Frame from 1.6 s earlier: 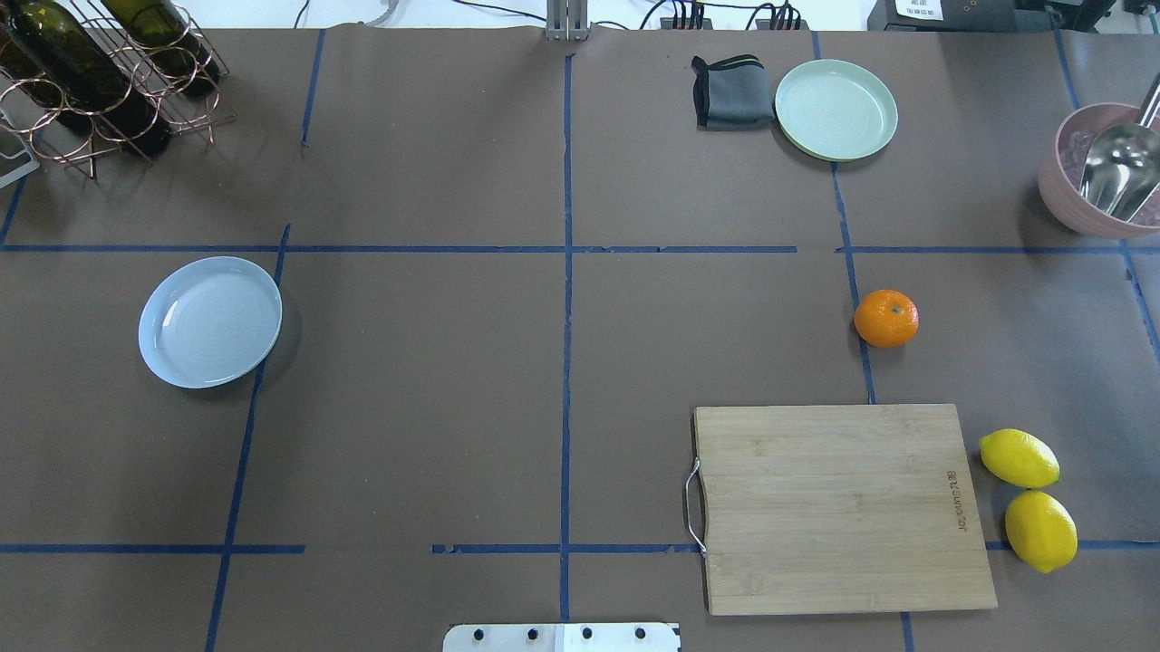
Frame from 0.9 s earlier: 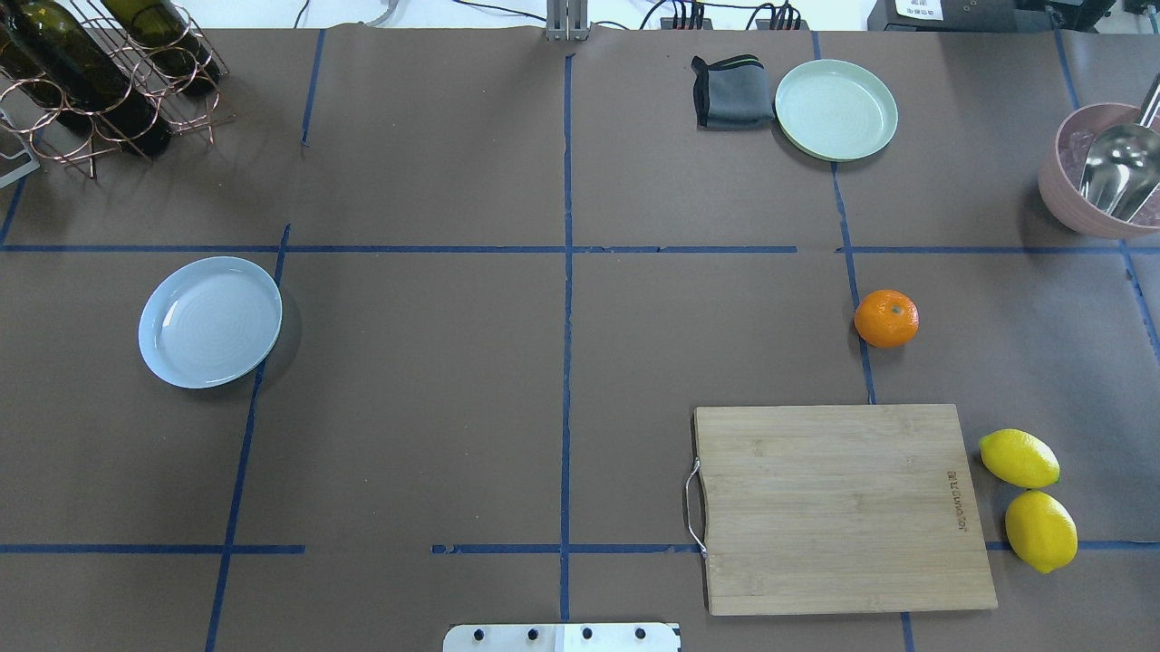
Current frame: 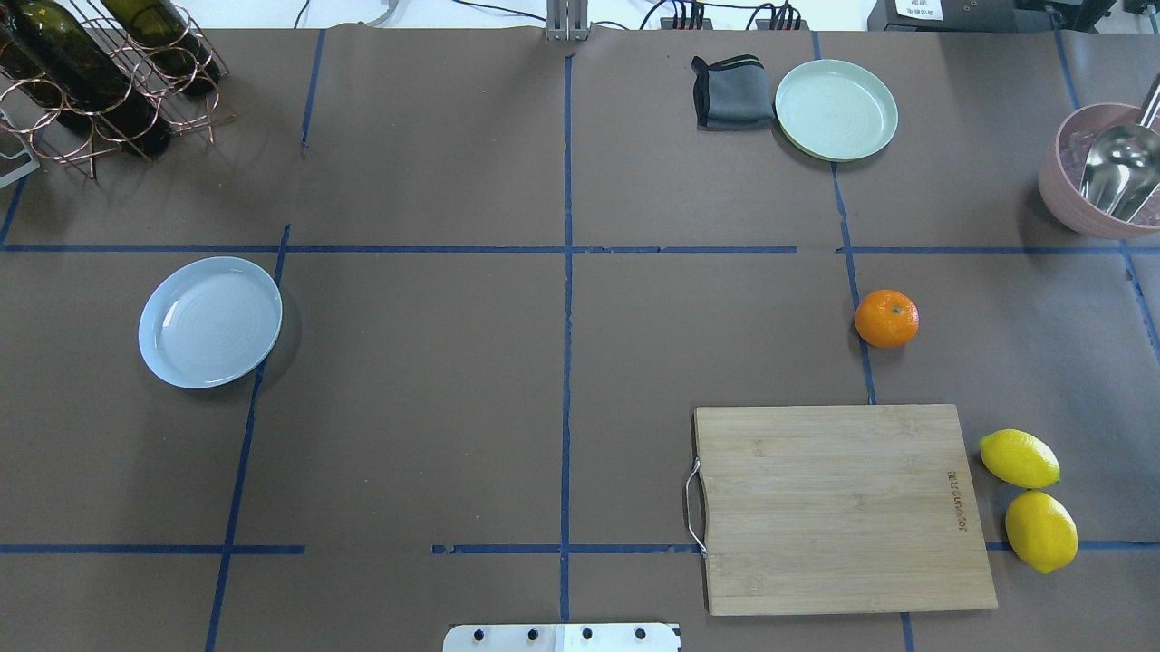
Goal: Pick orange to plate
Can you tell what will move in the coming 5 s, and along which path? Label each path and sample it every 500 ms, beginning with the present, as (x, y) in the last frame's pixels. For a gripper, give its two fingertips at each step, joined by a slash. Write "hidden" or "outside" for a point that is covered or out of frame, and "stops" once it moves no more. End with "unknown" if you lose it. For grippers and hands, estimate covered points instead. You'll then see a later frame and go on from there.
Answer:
light blue plate: (210, 322) (210, 322) (210, 322) (215, 322) (232, 325) (283, 313) (385, 293) (548, 328) (578, 348) stops
robot's left gripper: outside (40, 294)/(103, 301) (99, 303)/(156, 305) (149, 327)/(198, 329) (163, 331)/(200, 333) (195, 326)/(197, 326) (329, 289)/(330, 288) (493, 337)/(495, 337) (507, 354)/(509, 354) (484, 346)/(515, 339) (458, 342)/(517, 328)
robot's right gripper: outside outside outside outside outside outside outside outside (1158, 252)/outside (1082, 255)/(1142, 242) (928, 283)/(994, 277)

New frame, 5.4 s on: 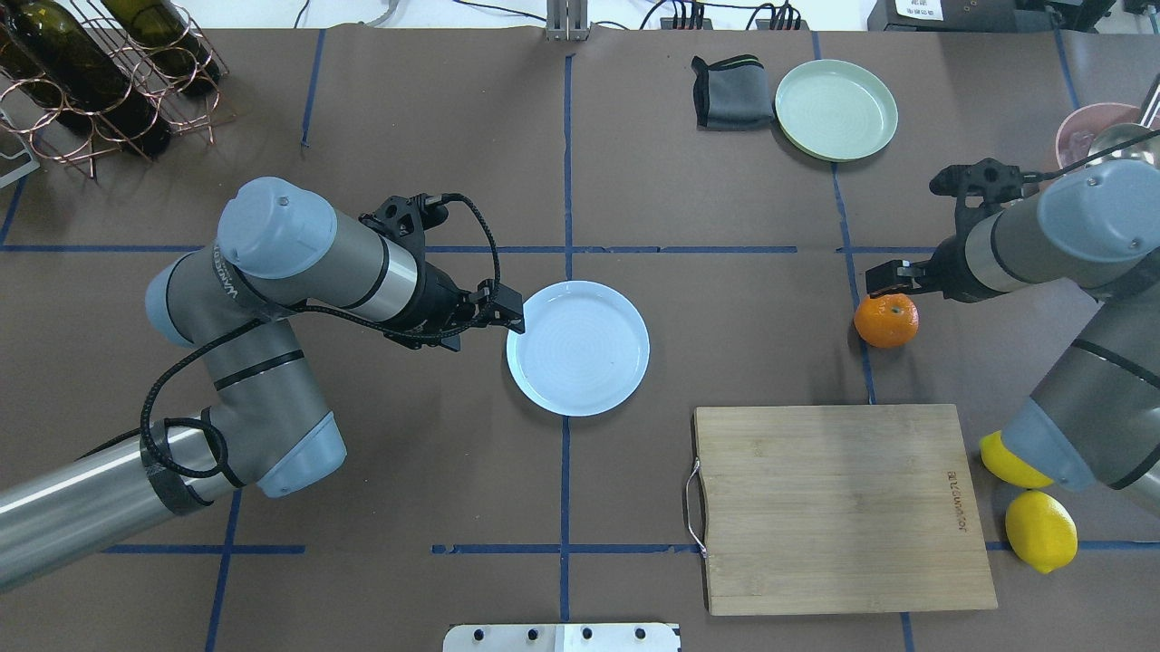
orange: (886, 319) (886, 319) (886, 319) (886, 319) (885, 319) (851, 302) (694, 306) (593, 323) (577, 337) stops
robot's left gripper: (458, 340)/(516, 325) (458, 337)/(516, 322) (458, 337)/(516, 321) (457, 336)/(516, 321) (458, 336)/(517, 320) (460, 332)/(521, 315) (389, 329)/(450, 311) (268, 314)/(325, 291) (235, 316)/(291, 292) stops
robot's right gripper: (876, 290)/(944, 290) (858, 293)/(924, 295) (857, 301)/(922, 302) (852, 314)/(916, 314) (851, 318)/(914, 318) (827, 305)/(881, 307) (668, 298)/(721, 312) (555, 314)/(608, 331) (557, 328)/(608, 344) (558, 335)/(611, 351) (551, 322)/(615, 341)

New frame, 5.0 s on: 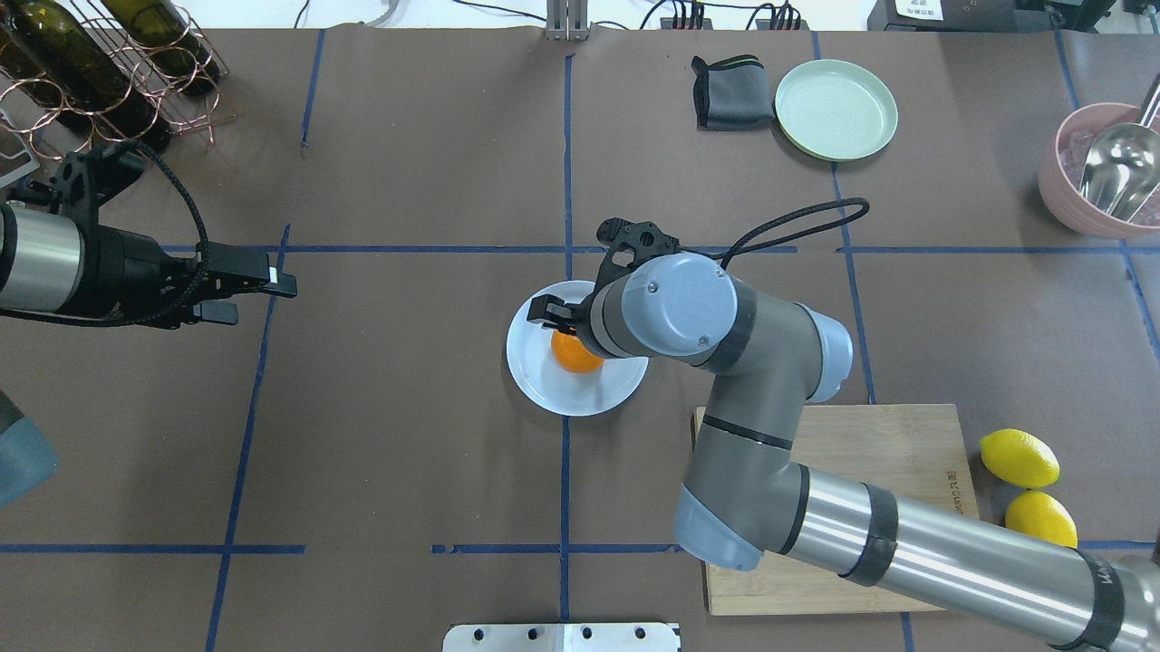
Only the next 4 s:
robot's left gripper: (238, 313)/(293, 289) (233, 311)/(288, 289) (127, 289)/(184, 293) outside/(8, 279) outside outside outside outside outside
robot's right gripper: (551, 322)/(615, 341) (633, 279)/(700, 307) (845, 210)/(910, 237) (1033, 204)/(1099, 214) outside outside outside outside outside

